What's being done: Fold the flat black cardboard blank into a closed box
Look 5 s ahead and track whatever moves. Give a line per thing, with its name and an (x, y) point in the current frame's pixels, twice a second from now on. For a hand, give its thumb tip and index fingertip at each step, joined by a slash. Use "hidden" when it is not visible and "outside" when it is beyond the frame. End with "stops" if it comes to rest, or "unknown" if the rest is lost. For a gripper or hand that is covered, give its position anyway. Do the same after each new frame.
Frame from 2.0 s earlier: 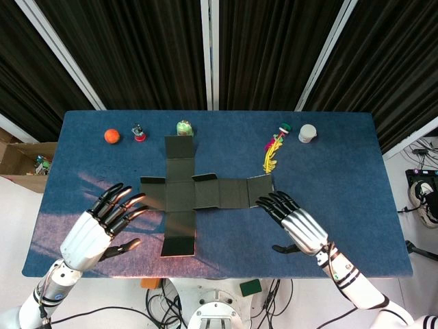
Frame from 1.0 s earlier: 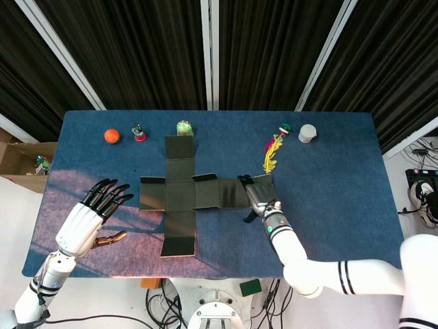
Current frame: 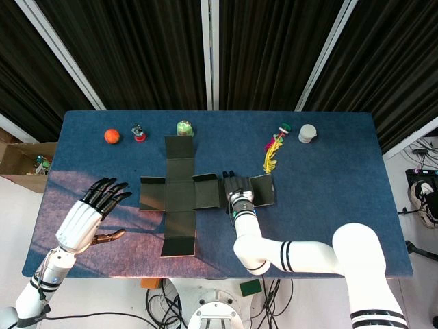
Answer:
black cardboard box blank: (194, 195) (194, 195) (194, 195) (201, 193) (201, 195) (204, 198) (208, 200) (206, 200) (205, 200) (202, 198) (195, 191)
left robot hand: (125, 230)/(131, 194) (123, 231)/(129, 193) (117, 223)/(122, 186) (121, 207)/(125, 166) (140, 204)/(144, 162) (164, 218)/(172, 168) (175, 221)/(186, 174) (178, 222)/(189, 178) (187, 226)/(191, 184) (190, 226)/(189, 186) (185, 223)/(179, 184)
right robot hand: (228, 208)/(224, 172) (227, 205)/(224, 173) (227, 202)/(222, 173) (232, 197)/(227, 166) (230, 197)/(225, 167) (225, 197)/(217, 169) (218, 198)/(209, 173) (212, 199)/(201, 178) (207, 199)/(195, 179) (205, 197)/(191, 175) (217, 195)/(201, 168)

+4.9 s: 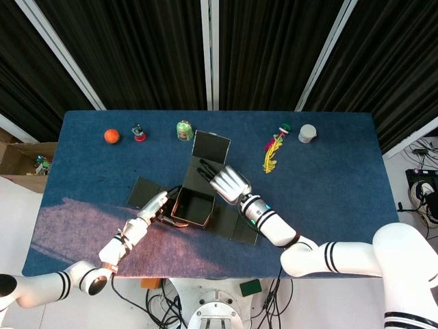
black cardboard box blank: (198, 193) (181, 183) (169, 164) (182, 165) (178, 167) (177, 172) (179, 178) (181, 183) (182, 185) stops
left robot hand: (188, 225)/(183, 186) (175, 214)/(164, 177) (158, 200)/(140, 171) (170, 206)/(157, 177) (174, 209)/(160, 178) (176, 213)/(165, 178) (180, 217)/(171, 179) (183, 219)/(176, 181) stops
right robot hand: (212, 193)/(198, 169) (237, 204)/(211, 164) (285, 191)/(287, 141) (242, 194)/(243, 146) (219, 191)/(215, 151) (210, 199)/(192, 167) (204, 206)/(177, 180) (203, 209)/(174, 188) (202, 212)/(178, 195) (204, 214)/(182, 197) (203, 213)/(182, 198)

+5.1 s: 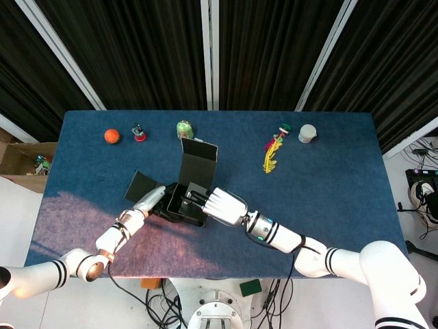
right robot hand: (203, 213)/(181, 198) (203, 215)/(183, 199) (203, 216)/(185, 203) (205, 217)/(189, 206) (206, 218)/(190, 208) (209, 219)/(200, 207) (209, 219)/(201, 209) (208, 219)/(199, 210) (208, 217)/(200, 208) (212, 214)/(198, 200) (224, 216)/(205, 190)

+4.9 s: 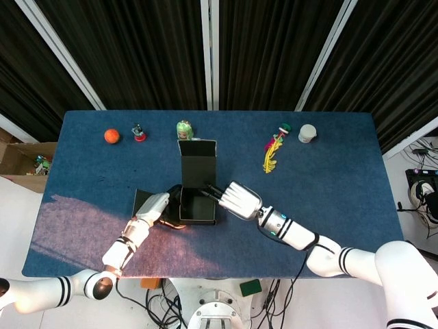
black cardboard box blank: (188, 188) (188, 188) (188, 188) (184, 189) (182, 180) (180, 158) (201, 162) (202, 172) (201, 180) (196, 178) (196, 179)
left robot hand: (185, 225)/(183, 185) (174, 227)/(175, 182) (161, 221)/(160, 174) (155, 218)/(153, 170) (154, 217)/(149, 170) (171, 236)/(174, 212) (172, 214)/(176, 192) (172, 208)/(180, 184) (174, 208)/(183, 183) (171, 208)/(182, 181) (175, 210)/(187, 186)
right robot hand: (220, 213)/(200, 191) (239, 226)/(225, 187) (221, 229)/(222, 185) (206, 227)/(213, 185) (195, 218)/(209, 181) (192, 198)/(210, 164) (204, 203)/(219, 168) (205, 215)/(217, 178) (202, 220)/(214, 181) (201, 221)/(211, 183) (201, 221)/(211, 183)

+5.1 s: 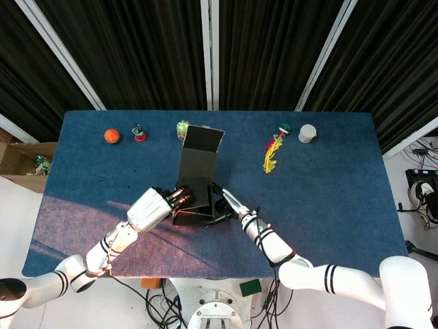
left robot hand: (175, 210)/(188, 187) (181, 214)/(194, 195) (182, 218)/(194, 203) (183, 219)/(194, 206) (182, 219)/(193, 207) (182, 218)/(191, 206) (181, 215)/(190, 201) (177, 214)/(184, 192) (170, 220)/(177, 181) (173, 220)/(176, 175) (185, 217)/(185, 174)
right robot hand: (201, 221)/(211, 183) (205, 222)/(213, 182) (207, 223)/(212, 183) (209, 224)/(211, 184) (210, 225)/(211, 184) (210, 226)/(211, 185) (209, 222)/(213, 182) (210, 218)/(217, 179) (212, 222)/(219, 181) (234, 217)/(235, 171) (257, 204)/(259, 155)

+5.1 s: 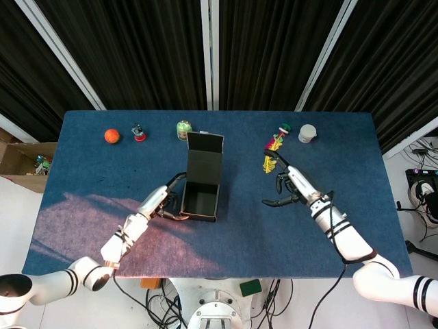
black cardboard box blank: (203, 180) (205, 175) (205, 175) (207, 209) (203, 204) (202, 204) (202, 204) (202, 202) (202, 197) stops
left robot hand: (188, 217)/(187, 174) (193, 212)/(189, 175) (195, 214)/(189, 177) (194, 219)/(194, 180) (192, 213)/(190, 176) (188, 218)/(188, 176) (170, 218)/(170, 174) (152, 216)/(153, 171) (150, 217)/(152, 171) (149, 216)/(151, 170) (144, 212)/(147, 166)
right robot hand: (262, 202)/(264, 151) (261, 206)/(263, 160) (245, 187)/(248, 156) (202, 180)/(201, 152) (207, 217)/(197, 170) (213, 220)/(201, 174) (214, 217)/(199, 176) (215, 213)/(198, 180) (214, 209)/(200, 187) (214, 205)/(201, 184) (218, 200)/(203, 172)

